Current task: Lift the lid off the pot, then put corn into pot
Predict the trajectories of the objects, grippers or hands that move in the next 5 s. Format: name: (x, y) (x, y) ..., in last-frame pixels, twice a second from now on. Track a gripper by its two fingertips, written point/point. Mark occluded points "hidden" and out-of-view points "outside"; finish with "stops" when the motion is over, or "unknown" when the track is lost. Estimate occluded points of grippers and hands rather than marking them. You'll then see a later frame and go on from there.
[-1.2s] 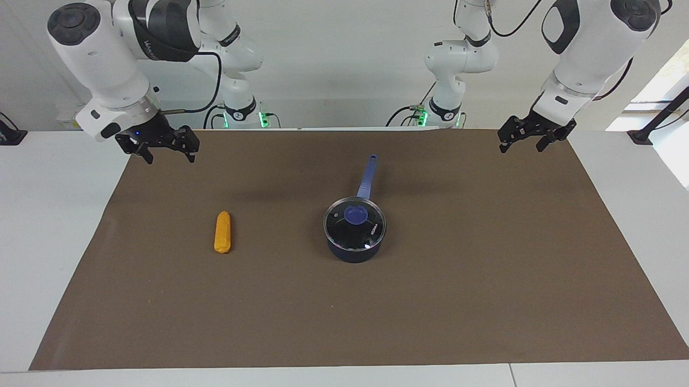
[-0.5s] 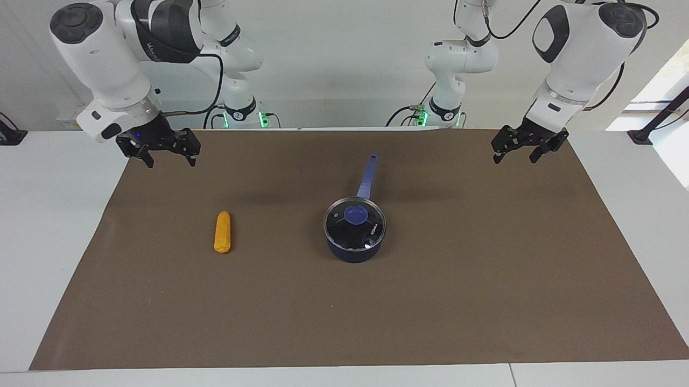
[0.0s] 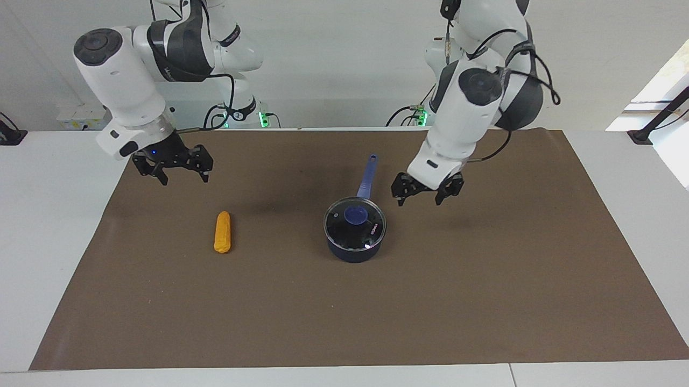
yellow corn cob: (223, 232) (223, 232) (223, 232) (224, 232) (228, 231) (229, 229) (229, 228) (231, 227) (239, 226) (300, 221) (367, 218)
glass lid with blue knob: (354, 223) (354, 223) (354, 223) (354, 223) (354, 223) (354, 223) (354, 223) (359, 220) (378, 216) (462, 218) (525, 222)
robot's left gripper: (403, 204)/(438, 203) (358, 223)/(391, 222) (345, 218)/(379, 218) (341, 220)/(374, 221) (343, 221)/(375, 221) (342, 220)/(374, 221) (345, 222)/(369, 222) (346, 222)/(368, 222) (366, 211)/(390, 211) (487, 222)/(510, 220) (521, 220)/(541, 217)
robot's right gripper: (167, 183)/(204, 180) (199, 232)/(231, 229) (206, 239)/(236, 236) (217, 240)/(230, 239) (222, 238)/(235, 236) (221, 232)/(235, 230) (222, 232)/(236, 230) (224, 232)/(238, 229) (228, 231)/(242, 229) (304, 212)/(318, 211) (358, 223)/(371, 222)

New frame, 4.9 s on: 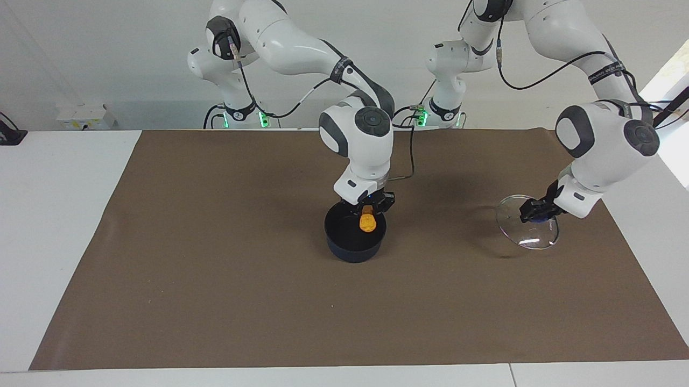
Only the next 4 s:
yellow corn cob: (368, 217) (357, 226) (355, 231) stops
glass lid with blue knob: (527, 221) (508, 225) stops
robot's left gripper: (526, 220)/(546, 218) (507, 224)/(526, 222) (503, 225)/(522, 224) (503, 225)/(523, 225) (503, 225)/(526, 225) (519, 217)/(550, 217) (531, 170)/(567, 170) (508, 153)/(543, 153) (510, 145)/(545, 146)
robot's right gripper: (359, 220)/(372, 219) (350, 229)/(363, 229) (346, 234)/(362, 234) (315, 225)/(349, 227) (222, 203)/(260, 206) (174, 160)/(214, 162) (160, 159)/(199, 160) (151, 158)/(189, 158) (154, 155)/(193, 155)

